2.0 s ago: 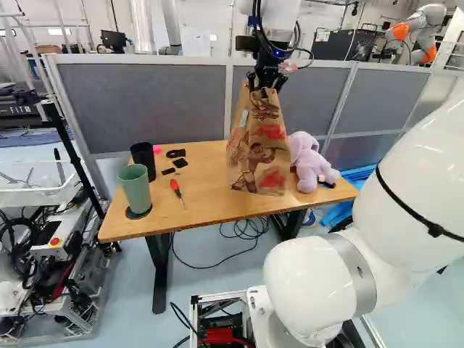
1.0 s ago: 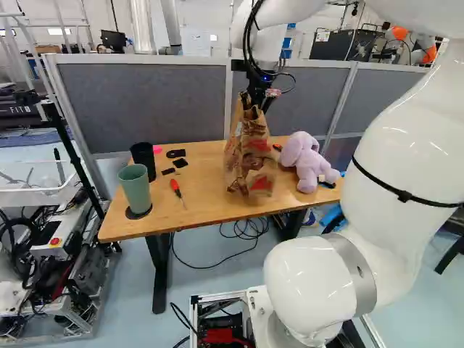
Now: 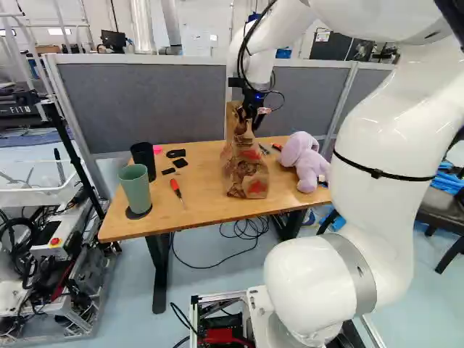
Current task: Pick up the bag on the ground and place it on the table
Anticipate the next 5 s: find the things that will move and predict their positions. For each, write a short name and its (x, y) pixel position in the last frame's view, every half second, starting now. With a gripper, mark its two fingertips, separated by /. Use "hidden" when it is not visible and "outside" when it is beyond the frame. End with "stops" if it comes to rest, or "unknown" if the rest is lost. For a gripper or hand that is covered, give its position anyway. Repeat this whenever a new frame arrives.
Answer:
brown paper bag: (244, 155) (244, 156) (245, 156) (245, 156) (245, 156) (245, 156) (245, 156) (245, 155) (243, 150) (242, 144) (242, 138)
robot's right gripper: (245, 142)/(246, 142) (245, 144)/(246, 144) (234, 142)/(257, 142) (231, 135)/(262, 136) (231, 127)/(263, 128) (231, 119)/(264, 120) (231, 109)/(264, 110) stops

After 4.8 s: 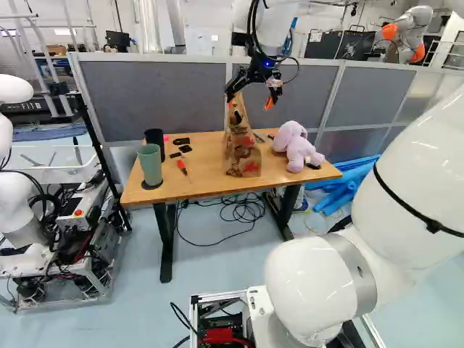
robot's right gripper: (231, 108)/(265, 109) (231, 108)/(265, 109) (231, 108)/(265, 109) (231, 108)/(265, 109) (231, 109)/(264, 110) (231, 112)/(264, 113) (231, 118)/(263, 118) (232, 125)/(262, 125) (233, 133)/(263, 133) (235, 142)/(265, 141) (237, 148)/(267, 147)

